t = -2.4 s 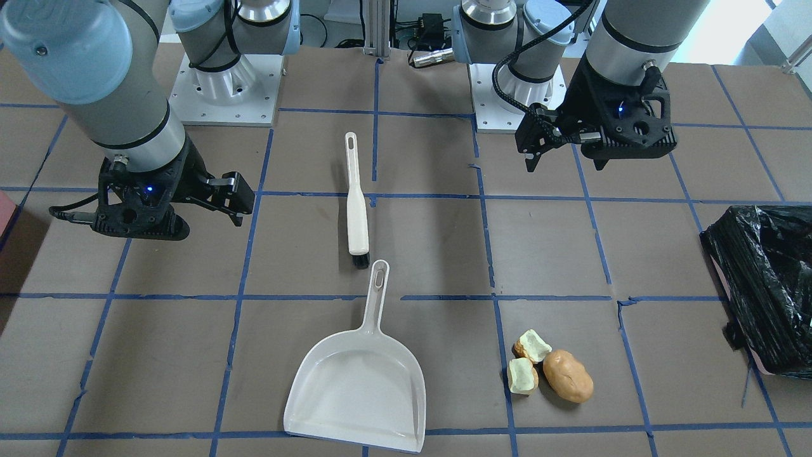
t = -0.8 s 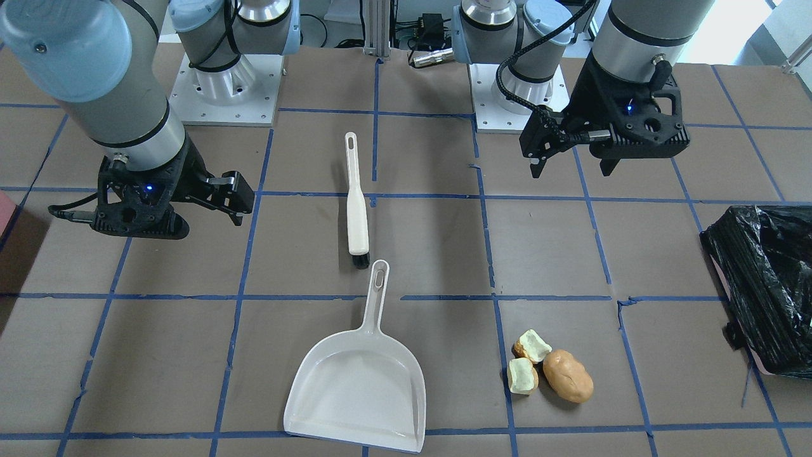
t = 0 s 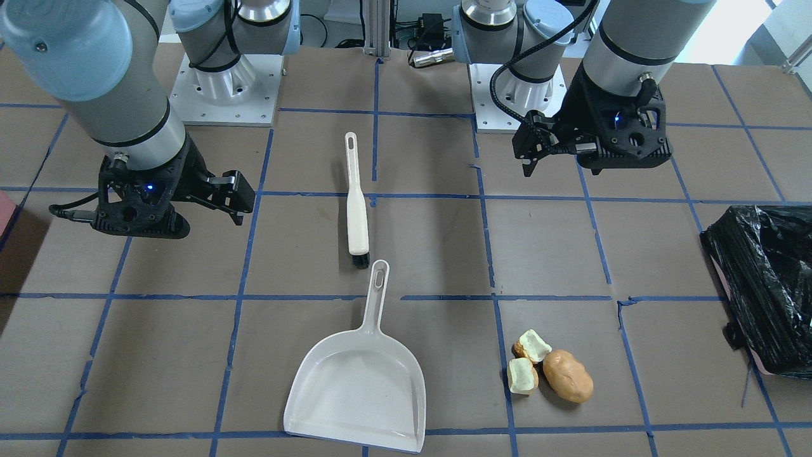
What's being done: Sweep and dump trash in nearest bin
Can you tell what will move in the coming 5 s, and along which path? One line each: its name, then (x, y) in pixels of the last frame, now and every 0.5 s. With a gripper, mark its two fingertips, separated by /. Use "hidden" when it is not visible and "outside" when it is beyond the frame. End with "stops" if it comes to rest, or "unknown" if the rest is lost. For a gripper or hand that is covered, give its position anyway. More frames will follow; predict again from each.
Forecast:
white plastic dustpan: (359, 376) (359, 376) (359, 376) (359, 376) (359, 376) (359, 376) (359, 376) (359, 376) (372, 376) (400, 376) (429, 376)
robot's left gripper: (589, 171)/(528, 172) (545, 202)/(486, 198) (516, 239)/(460, 233) (484, 246)/(431, 237) (441, 277)/(391, 265) (408, 285)/(360, 273) (400, 285)/(354, 274) (395, 283)/(357, 275) (385, 283)/(365, 279) (384, 281)/(367, 278) (411, 276)/(393, 272)
robot's right gripper: (238, 221)/(174, 217) (245, 217)/(182, 213) (286, 199)/(228, 196) (320, 178)/(271, 173) (360, 158)/(315, 157) (368, 152)/(326, 154) (369, 152)/(328, 154) (367, 154)/(327, 156) (370, 158)/(330, 160) (360, 161)/(345, 162) (358, 164)/(354, 165)

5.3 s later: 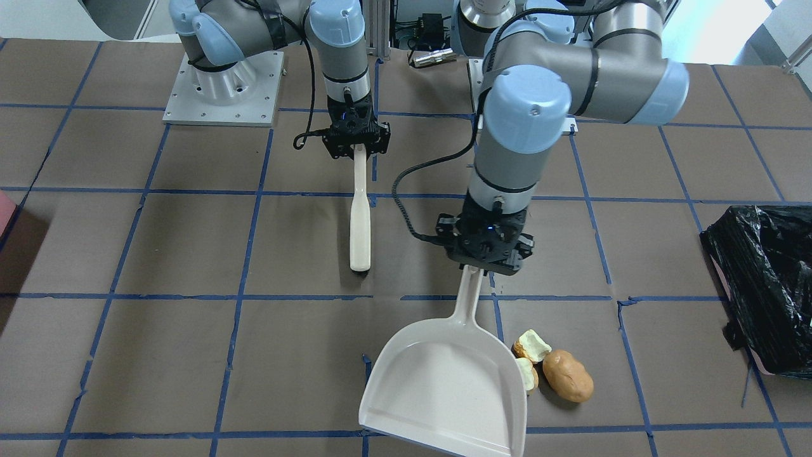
white hand brush with black bristles: (360, 209) (360, 209) (360, 208) (360, 208) (360, 208) (360, 208) (360, 208) (360, 208) (363, 211) (366, 214) (382, 234)
white plastic dustpan: (448, 376) (519, 352) (591, 327) (629, 313) (630, 310) (632, 307) (632, 312) (633, 316) (632, 319) (631, 322) (631, 326)
robot's left gripper: (480, 270)/(461, 265) (595, 253)/(576, 244) (680, 243)/(662, 231) (706, 239)/(690, 227) (706, 238)/(691, 225) (720, 253)/(707, 239) (725, 265)/(712, 251) (721, 268)/(709, 254) (721, 277)/(709, 263) (719, 282)/(708, 267) (719, 285)/(709, 270)
robot's right gripper: (364, 166)/(360, 167) (367, 161)/(352, 162) (378, 154)/(337, 157) (373, 157)/(332, 162) (368, 158)/(328, 167) (366, 157)/(326, 167) (364, 156)/(325, 165) (361, 158)/(329, 166) (353, 163)/(339, 166) (355, 166)/(343, 168) (370, 179)/(357, 182)

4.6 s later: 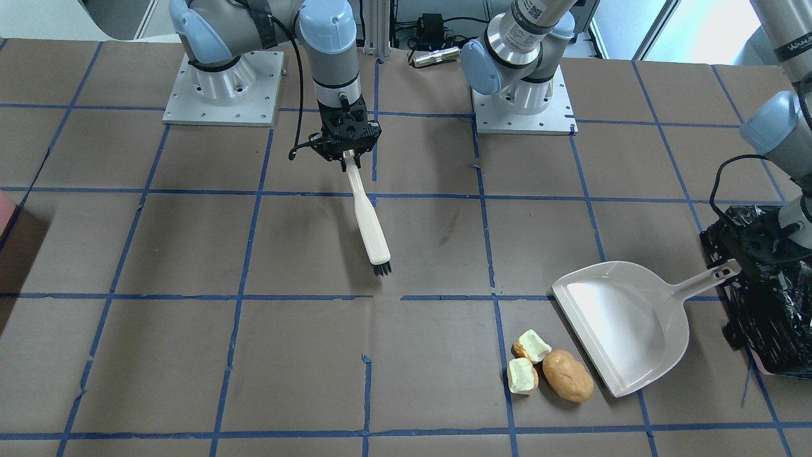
white hand brush with black bristles: (367, 215) (387, 241) (412, 280) (438, 322) (464, 361) (490, 368) (503, 359) (518, 348) (534, 336) (550, 324) (570, 306)
brown potato-like lump: (568, 376) (568, 376) (568, 376) (568, 376) (568, 376) (568, 376) (568, 376) (573, 377) (580, 380) (587, 383) (587, 386)
pale bread chunk with brown crust: (532, 345) (532, 345) (532, 345) (532, 345) (532, 345) (532, 345) (532, 345) hidden hidden hidden (543, 331)
pale yellow bread chunk: (521, 376) (521, 376) (521, 376) (521, 376) (521, 376) (521, 376) (524, 374) hidden hidden hidden (549, 368)
robot's left gripper: (719, 282)/(708, 267) (720, 288)/(710, 273) (725, 299)/(715, 283) (715, 303)/(706, 287) (712, 306)/(703, 290) stops
robot's right gripper: (357, 168)/(345, 170) (375, 187)/(362, 190) (406, 230)/(392, 233) (438, 272)/(423, 275) (457, 285)/(442, 287) (479, 291)/(465, 293) (487, 287)/(473, 290) (497, 279)/(484, 281) (511, 271)/(498, 273) (530, 259)/(517, 262) (554, 243)/(541, 246)

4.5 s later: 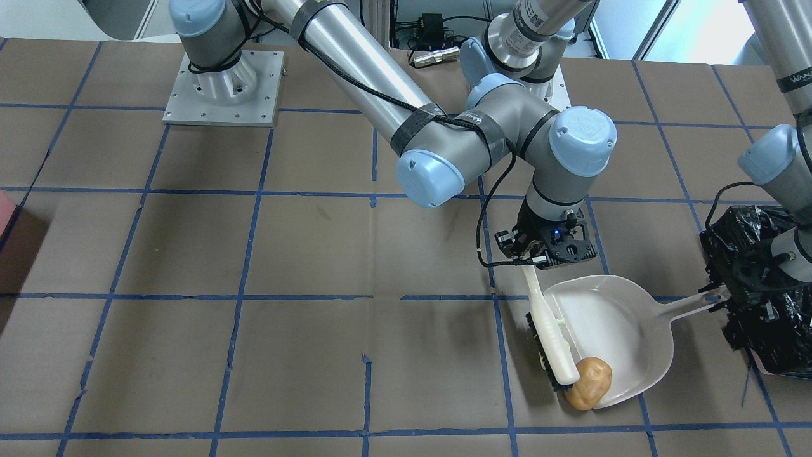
white hand brush with black bristles: (549, 325) (570, 307) (552, 327) (529, 353) (532, 349) (550, 330) (568, 311) (589, 297) (579, 308) (526, 350) (479, 343)
brown potato-like lump: (587, 383) (587, 386) (587, 385) (586, 384) (592, 382) (602, 381) (611, 379) (614, 370) (615, 369) (615, 376) (632, 377)
pale bread chunk with brown crust: hidden (543, 331) (543, 331) (543, 331) (551, 327) (564, 320) (577, 313) (587, 308) (593, 306) (593, 308) (603, 306)
pale yellow bread chunk: hidden (549, 368) (549, 368) (549, 368) hidden hidden hidden hidden (608, 334) (609, 338) (623, 338)
robot's right gripper: (529, 260)/(516, 262) (553, 244)/(540, 246) (541, 255)/(527, 257) (502, 290)/(489, 293) (505, 285)/(492, 288) (516, 270)/(504, 273) (545, 252)/(533, 256) (575, 227)/(564, 231) (563, 243)/(551, 247) (522, 284)/(508, 288) (456, 272)/(441, 273)

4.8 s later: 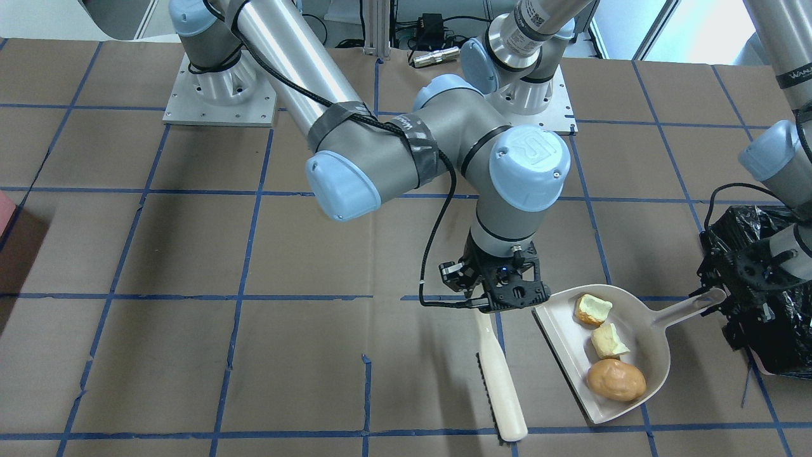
white hand brush with black bristles: (499, 372) (457, 310) (416, 248) (385, 210) (374, 202) (382, 200) (380, 203) (376, 206) stops
white plastic dustpan: (613, 347) (641, 342) (669, 337) (710, 322) (757, 289) (793, 245) (807, 226) (809, 226) (809, 231) (809, 236) (810, 238)
brown potato-like lump: (615, 380) (651, 375) (687, 370) (736, 353) (778, 335) hidden hidden hidden hidden (804, 312) (805, 308)
pale bread chunk with brown crust: (593, 308) (615, 304) (638, 299) (672, 286) (723, 261) (779, 230) (804, 211) (805, 221) (798, 248) (791, 275) hidden
pale yellow bread chunk: (609, 340) (638, 336) (666, 331) (707, 316) (742, 300) hidden hidden hidden hidden hidden hidden
robot's left gripper: (700, 310)/(690, 295) (702, 310)/(691, 294) (727, 292)/(714, 277) (770, 259)/(754, 246) outside/(796, 209) outside outside outside outside outside outside
robot's right gripper: (485, 290)/(470, 293) (430, 237)/(416, 238) (410, 178)/(396, 178) (390, 158)/(378, 158) (381, 149)/(369, 149) (386, 149)/(374, 149) (379, 158)/(368, 158) (378, 159)/(367, 159) (379, 159)/(367, 159) (378, 159)/(367, 159) (386, 158)/(358, 159)

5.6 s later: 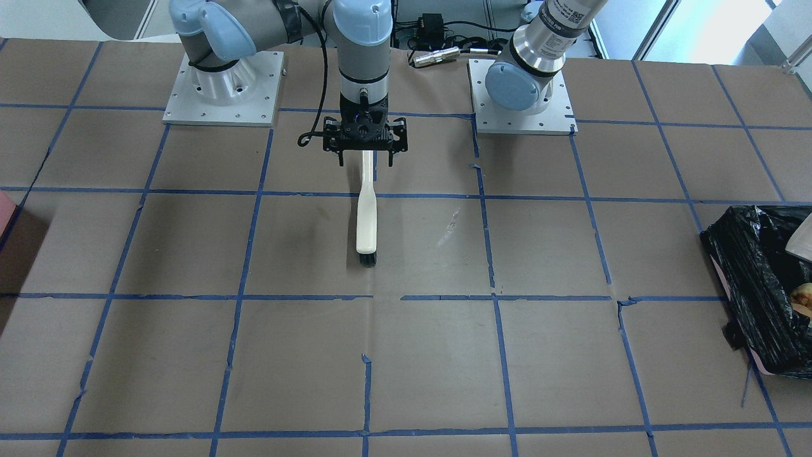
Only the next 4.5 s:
white plastic dustpan: (811, 239) (809, 230) (794, 244) (770, 274) (716, 306) (645, 339) (559, 347) (483, 353) (436, 352) (391, 352)
robot's left gripper: outside outside outside outside (782, 212)/(759, 203) (687, 235)/(665, 228) (589, 248)/(569, 243) (505, 253)/(487, 249) (438, 258)/(421, 254) (416, 256)/(399, 253)
robot's right gripper: (387, 166)/(344, 165) (354, 182)/(302, 178) (317, 202)/(255, 194) (291, 231)/(222, 223) (269, 241)/(199, 234) (254, 246)/(183, 242) (250, 242)/(181, 240) stops

